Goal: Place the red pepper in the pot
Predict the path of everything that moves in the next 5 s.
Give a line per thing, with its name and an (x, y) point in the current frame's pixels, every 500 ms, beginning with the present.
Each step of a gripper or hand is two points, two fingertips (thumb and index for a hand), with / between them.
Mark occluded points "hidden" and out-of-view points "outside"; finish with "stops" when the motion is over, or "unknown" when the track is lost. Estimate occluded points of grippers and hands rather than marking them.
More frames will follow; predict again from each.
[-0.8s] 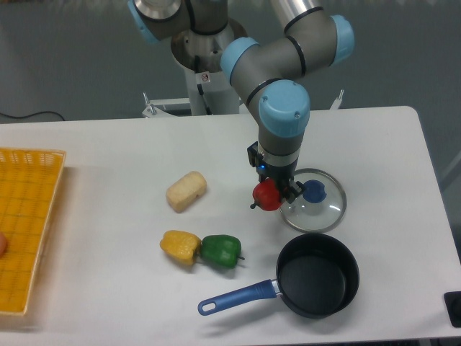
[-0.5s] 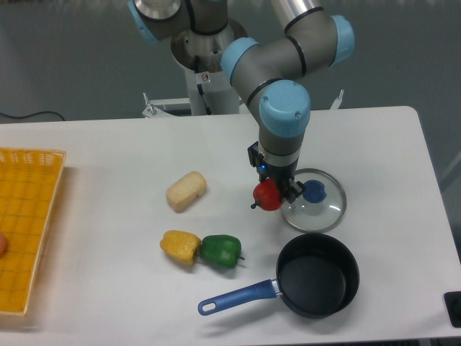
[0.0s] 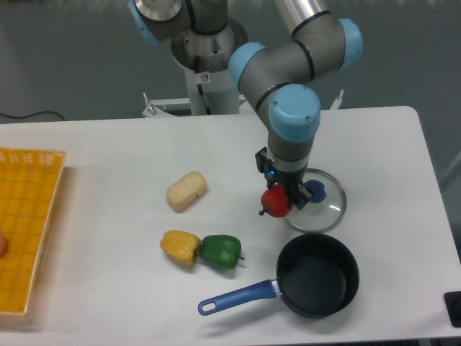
red pepper: (276, 201) (292, 217) (308, 234) (320, 248) (326, 262) (325, 271) (323, 277) stops
gripper: (285, 201)/(274, 191) (302, 216)/(290, 206) (318, 233)/(306, 222) (333, 246)/(320, 236) (337, 260)/(324, 250) (336, 271)/(323, 260) (332, 275)/(319, 265) (332, 276)/(319, 265) (333, 278)/(317, 264) (334, 279)/(316, 263) (335, 281)/(314, 262)

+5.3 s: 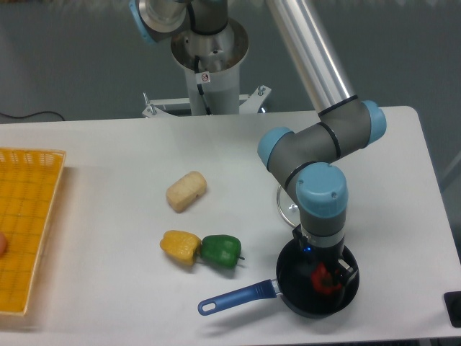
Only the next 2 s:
red pepper: (324, 278) (314, 281) (305, 283) stops
human hand: outside outside (238, 345)/(228, 314) (239, 339)/(234, 309) (248, 331)/(239, 311)
gripper: (336, 281)/(312, 261) (335, 283)/(311, 262) (336, 277)/(309, 254) (329, 255)/(297, 229) (310, 217)/(279, 191)

